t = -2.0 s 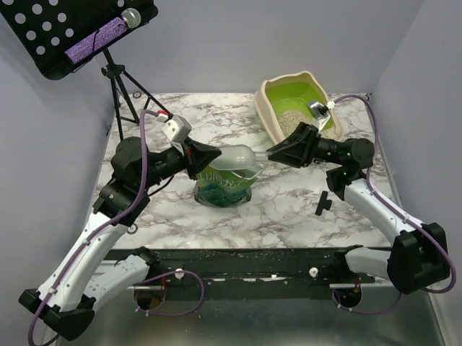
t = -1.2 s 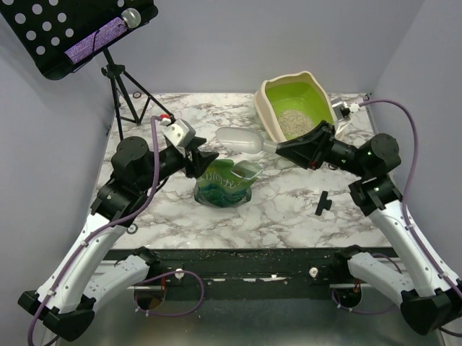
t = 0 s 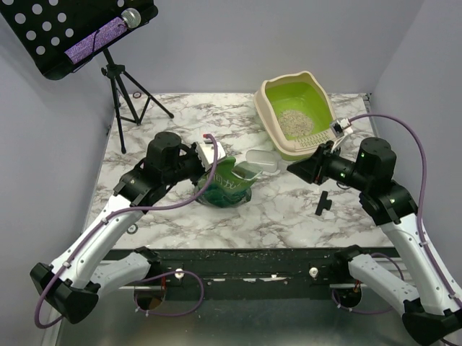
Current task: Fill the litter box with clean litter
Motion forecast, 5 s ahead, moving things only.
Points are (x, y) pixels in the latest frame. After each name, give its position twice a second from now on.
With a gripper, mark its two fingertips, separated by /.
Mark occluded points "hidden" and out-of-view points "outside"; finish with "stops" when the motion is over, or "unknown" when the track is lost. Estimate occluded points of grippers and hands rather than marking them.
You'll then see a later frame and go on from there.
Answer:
clear plastic scoop: (266, 161) (263, 167) (262, 170) (254, 174) (243, 178) (236, 183) (222, 185) (213, 186) (216, 186) (226, 184) (236, 185)
green litter bag: (225, 184) (225, 185) (225, 185) (225, 186) (226, 187) (225, 189) (215, 191) (209, 192) stops
robot's left gripper: (218, 164)/(218, 164) (216, 166)/(216, 166) (215, 166)/(215, 166) (219, 167)/(219, 167) (229, 174)/(229, 174) (230, 175)/(230, 175) (223, 174)/(223, 174) (202, 167)/(202, 167) (205, 170)/(205, 170) (208, 172)/(208, 172) (217, 178)/(217, 178)
robot's right gripper: (289, 166)/(292, 164) (285, 169)/(288, 167) (290, 173)/(293, 171) (277, 172)/(281, 170) (257, 177)/(261, 176) (247, 182)/(251, 182) (234, 187)/(236, 187) (214, 183)/(216, 184) (228, 183)/(229, 184) (247, 182)/(248, 183) (262, 186)/(263, 188)

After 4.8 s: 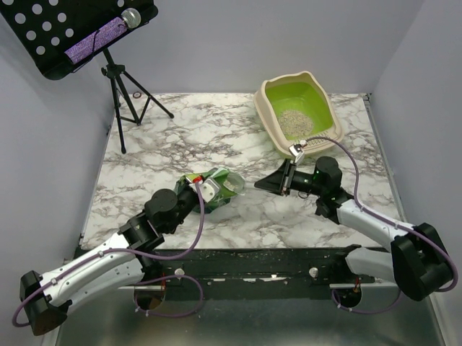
clear plastic scoop: (232, 185) (241, 187) (247, 191) (251, 191) (253, 189) (253, 190) (250, 192) (250, 174) (255, 146) (275, 119) (291, 110)
robot's left gripper: (211, 176)/(211, 176) (221, 179)/(221, 179) (225, 181)/(225, 181) (225, 182)/(225, 182) (218, 178)/(218, 178) (208, 176)/(208, 176) (195, 172)/(195, 172) stops
robot's right gripper: (256, 184)/(257, 185) (268, 189)/(268, 190) (275, 192)/(276, 194) (278, 195)/(278, 197) (280, 194)/(280, 195) (280, 196)/(280, 197) (278, 197)/(277, 199) (279, 180)/(277, 183) (284, 157)/(281, 159) (296, 132)/(294, 134) (310, 126)/(309, 130)

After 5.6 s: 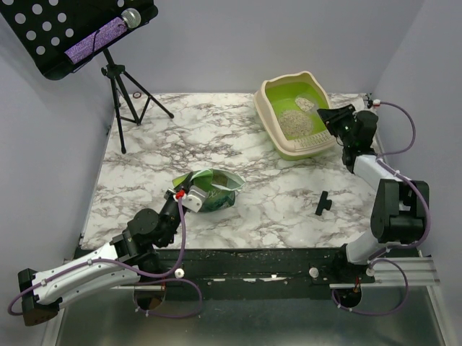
clear plastic scoop: (310, 105) (304, 113) (299, 116) (295, 122) (291, 128) (278, 132) (264, 138) (251, 145) (254, 147) (256, 169) (243, 177)
green and beige litter box: (298, 115) (298, 115) (298, 115) (298, 115) (298, 115) (289, 120) (271, 127) (252, 135) stops
robot's right gripper: (320, 110)/(322, 114) (308, 107)/(313, 108) (302, 107)/(308, 106) (290, 112)/(295, 111) (291, 126)/(296, 125) (281, 129)/(285, 129) (263, 141)/(265, 140) (258, 144)/(261, 143) (265, 143)/(269, 141) (275, 169)/(279, 166) (265, 178)/(268, 175)

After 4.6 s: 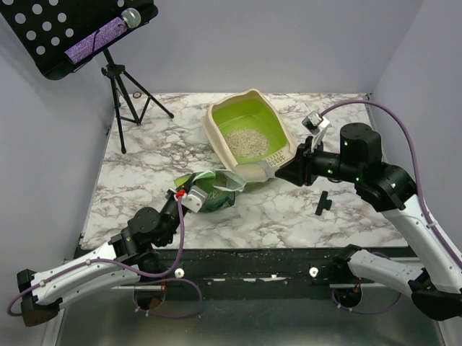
clear plastic scoop: (256, 172) (241, 178) (231, 183) (223, 187) (217, 191) (215, 192) (203, 189) (208, 185) (222, 186) (235, 187) (243, 187)
green litter bag: (209, 190) (210, 191) (211, 192) (211, 193) (210, 193) (209, 194) (195, 195) stops
robot's left gripper: (197, 174)/(197, 174) (197, 174)/(197, 174) (204, 176)/(204, 176) (206, 176)/(206, 176) (208, 177)/(208, 177) (205, 177)/(205, 177) (188, 173)/(188, 173) (194, 175)/(194, 175) (199, 176)/(199, 176) stops
robot's right gripper: (276, 172)/(279, 169) (260, 178)/(263, 175) (238, 179)/(242, 177) (228, 185)/(232, 183) (224, 191)/(227, 191) (227, 190)/(228, 191) (211, 187)/(212, 189) (226, 185)/(226, 187) (246, 184)/(246, 185) (262, 186)/(261, 188) (272, 192)/(272, 193)

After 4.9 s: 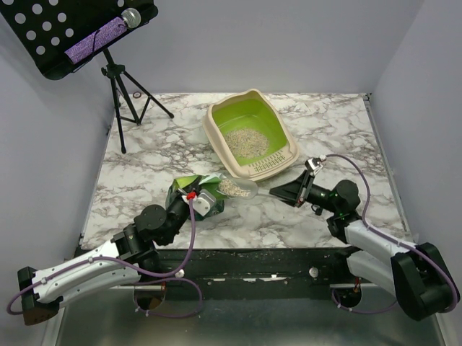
clear plastic scoop: (242, 188) (245, 184) (253, 152) (256, 132) (258, 128) (257, 134) (258, 142) (247, 163) (231, 178) (219, 184) (213, 190)
robot's right gripper: (271, 190)/(270, 192) (277, 187)/(275, 189) (278, 161)/(277, 164) (274, 136)/(275, 139) (276, 124)/(280, 126) (271, 127)/(277, 126) (267, 142)/(272, 140) (260, 165)/(265, 162) (242, 177)/(246, 174) (224, 182)/(229, 180) (215, 187)/(219, 185)

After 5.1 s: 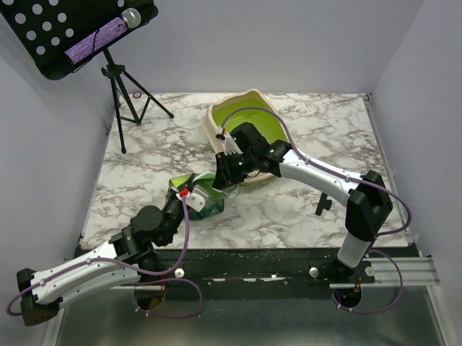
clear plastic scoop: (212, 191) (206, 197) (205, 197) (215, 190) (225, 190) (233, 191) (239, 192) (241, 188) (244, 162) (248, 136) (255, 128)
robot's right gripper: (214, 190)/(218, 189) (215, 200)/(218, 199) (217, 197)/(218, 198) (236, 193)/(236, 194) (248, 197)/(248, 198) (259, 199)/(258, 201) (266, 202)/(265, 204) (268, 197)/(267, 200) (268, 176)/(267, 179) (267, 149)/(266, 152) (270, 135)/(272, 139)

